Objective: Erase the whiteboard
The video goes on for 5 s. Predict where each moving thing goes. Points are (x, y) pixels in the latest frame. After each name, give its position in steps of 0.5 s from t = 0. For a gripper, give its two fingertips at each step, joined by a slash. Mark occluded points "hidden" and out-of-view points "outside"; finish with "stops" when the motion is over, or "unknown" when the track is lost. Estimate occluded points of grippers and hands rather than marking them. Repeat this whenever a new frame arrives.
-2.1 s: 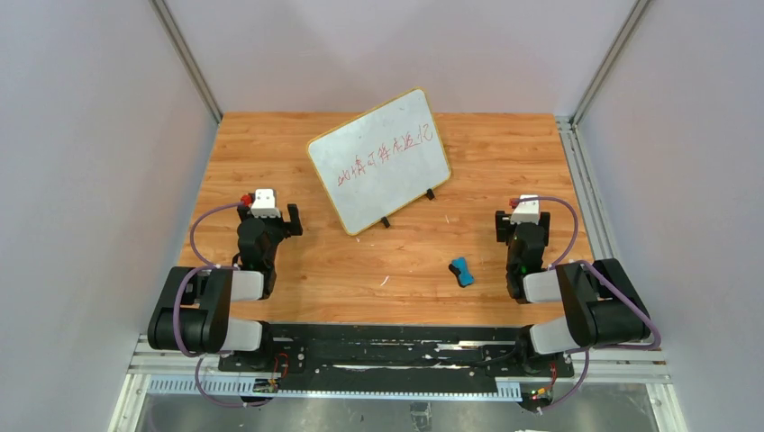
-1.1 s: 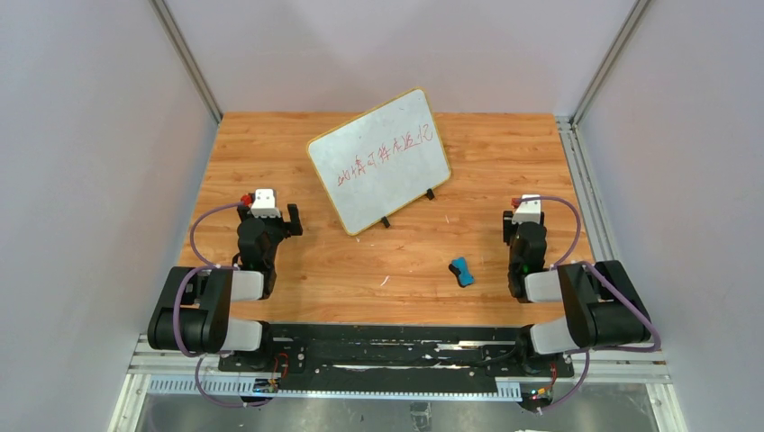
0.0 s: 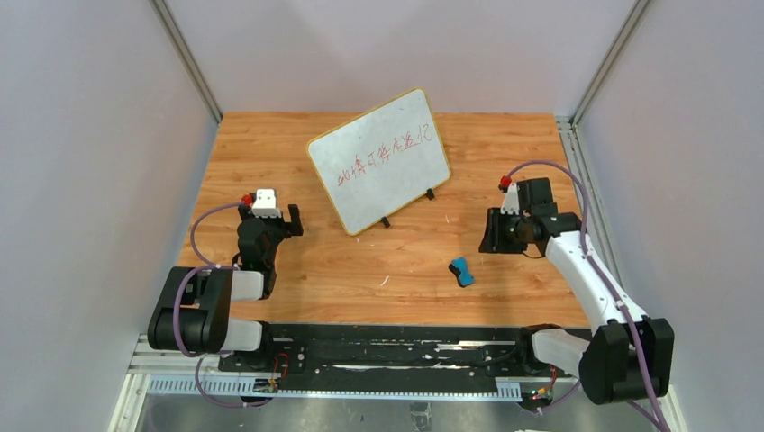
blue eraser: (461, 272) (461, 272) (461, 272) (461, 272) (461, 272) (459, 269) (460, 249) (468, 218) (462, 197) (462, 179) (461, 168)
robot's left gripper: (265, 208)/(297, 209) (268, 207)/(300, 210) (272, 187)/(304, 194) (283, 195)/(311, 205) (290, 198)/(316, 208) (291, 195)/(317, 205) (296, 182)/(314, 191) (300, 169)/(314, 176) (313, 164)/(324, 170) (317, 163)/(326, 168) (319, 161)/(328, 165)
robot's right gripper: (479, 249)/(489, 250) (454, 277)/(465, 274) (457, 275)/(469, 272) (454, 274)/(466, 271) (456, 274)/(464, 272) (460, 269)/(460, 269) (460, 250)/(460, 250) (469, 218)/(469, 218) (460, 197)/(460, 197) (463, 174)/(463, 174) (459, 169)/(460, 169)

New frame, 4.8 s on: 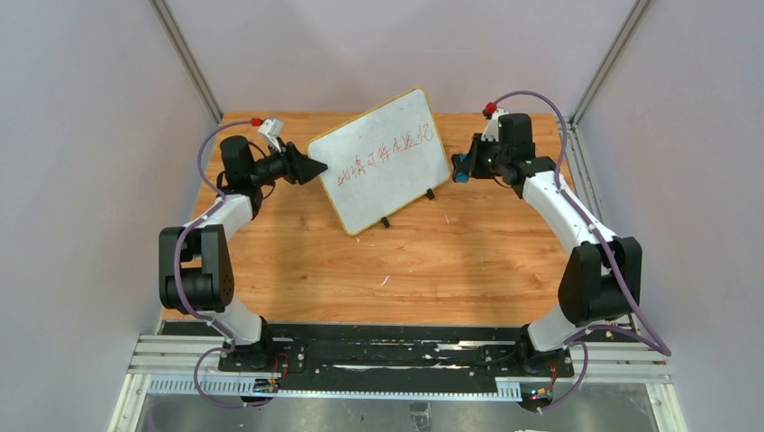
blue eraser: (461, 168) (461, 167) (462, 165) (460, 151) (446, 138) (442, 128) (423, 133) (423, 130) (430, 124) (421, 132) (420, 130)
robot's right gripper: (460, 168)/(461, 168) (460, 167)/(460, 167) (461, 164)/(462, 164) (459, 151)/(460, 151) (445, 138)/(446, 138) (440, 126)/(441, 125) (424, 131)/(424, 131) (414, 134)/(415, 134) (429, 124)/(430, 124) (418, 133)/(419, 132) (420, 130)/(421, 130)

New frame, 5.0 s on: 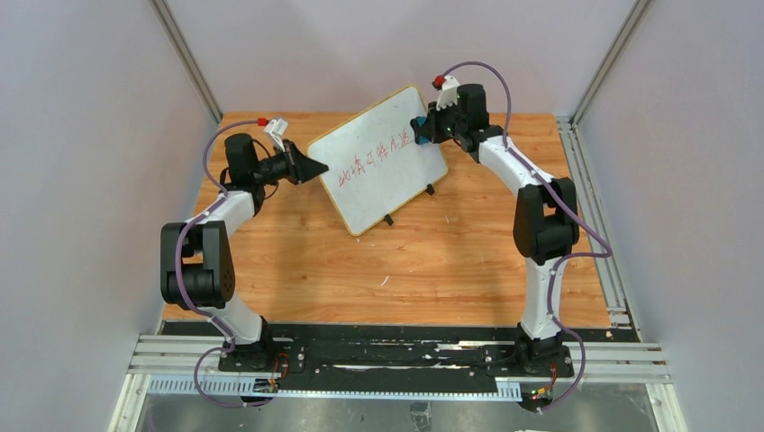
blue eraser: (420, 130) (426, 129) (424, 129) (421, 125) (427, 130) (430, 137) (430, 144) (424, 126) (416, 122) (392, 135) (396, 138)
robot's right gripper: (421, 129)/(421, 129) (427, 127)/(427, 127) (420, 130)/(421, 130) (419, 121)/(420, 121) (427, 124)/(427, 124) (427, 136)/(428, 136) (428, 144)/(428, 144) (422, 125)/(423, 125) (413, 121)/(413, 121) (381, 140)/(381, 140) (395, 136)/(395, 136)

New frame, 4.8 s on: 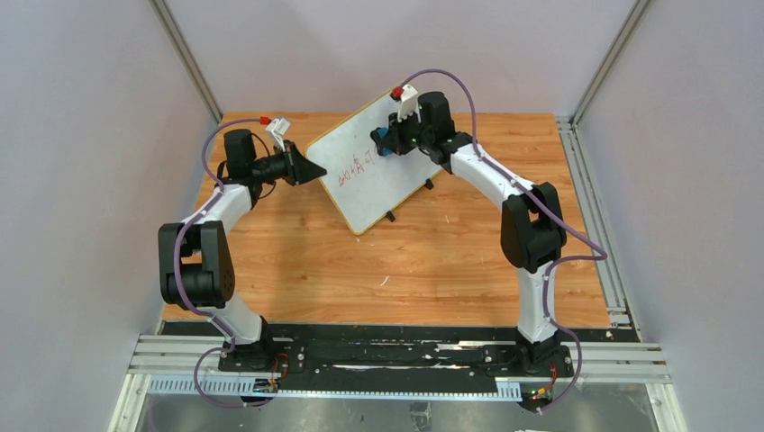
blue eraser: (382, 142) (423, 129) (404, 145) (397, 148) (419, 137) (410, 137) (375, 150) (381, 149) (400, 147) (383, 157) (375, 161)
robot's right gripper: (383, 141)/(383, 141) (421, 129)/(422, 129) (404, 147)/(404, 146) (393, 149)/(394, 149) (423, 134)/(424, 134) (417, 135)/(418, 135) (362, 154)/(363, 154) (369, 153)/(369, 153) (400, 148)/(401, 148) (377, 159)/(377, 159) (371, 163)/(371, 163)

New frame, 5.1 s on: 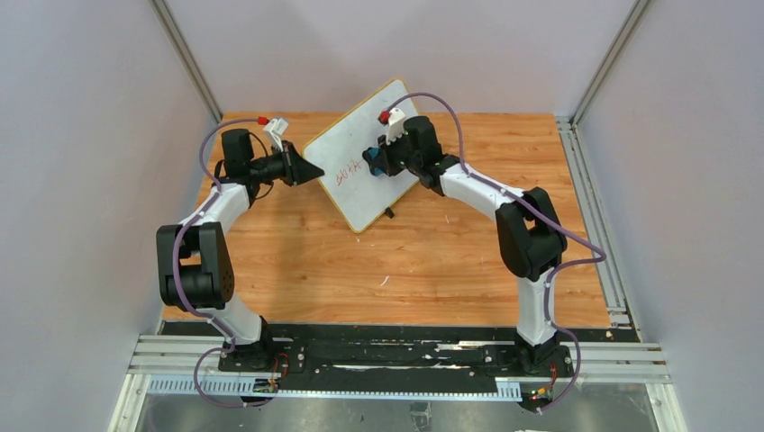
blue eraser: (375, 161) (395, 150) (359, 165) (354, 167) (386, 146) (366, 157) (336, 176) (336, 177) (361, 169) (349, 179) (348, 183)
robot's right gripper: (375, 161)/(375, 160) (393, 151)/(393, 150) (358, 165)/(358, 164) (347, 171)/(347, 170) (392, 142)/(392, 142) (363, 159)/(364, 159) (332, 179)/(332, 178) (337, 176)/(338, 176) (368, 166)/(369, 166) (350, 178)/(350, 178) (340, 187)/(341, 186)

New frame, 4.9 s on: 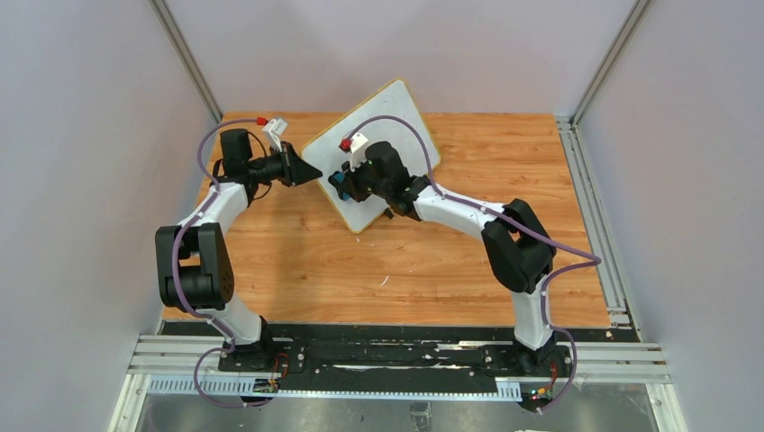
blue eraser: (340, 186) (370, 173) (373, 156) (363, 155) (344, 173) (340, 191) (348, 196) (362, 169) (385, 142) (413, 127) (413, 124)
robot's right gripper: (339, 188)/(339, 187) (366, 174)/(367, 174) (373, 152)/(374, 152) (366, 154)/(367, 154) (336, 178)/(336, 178) (342, 196)/(342, 196) (347, 199)/(347, 199) (365, 158)/(365, 157) (385, 142)/(385, 142) (414, 127)/(414, 127) (413, 124)/(414, 124)

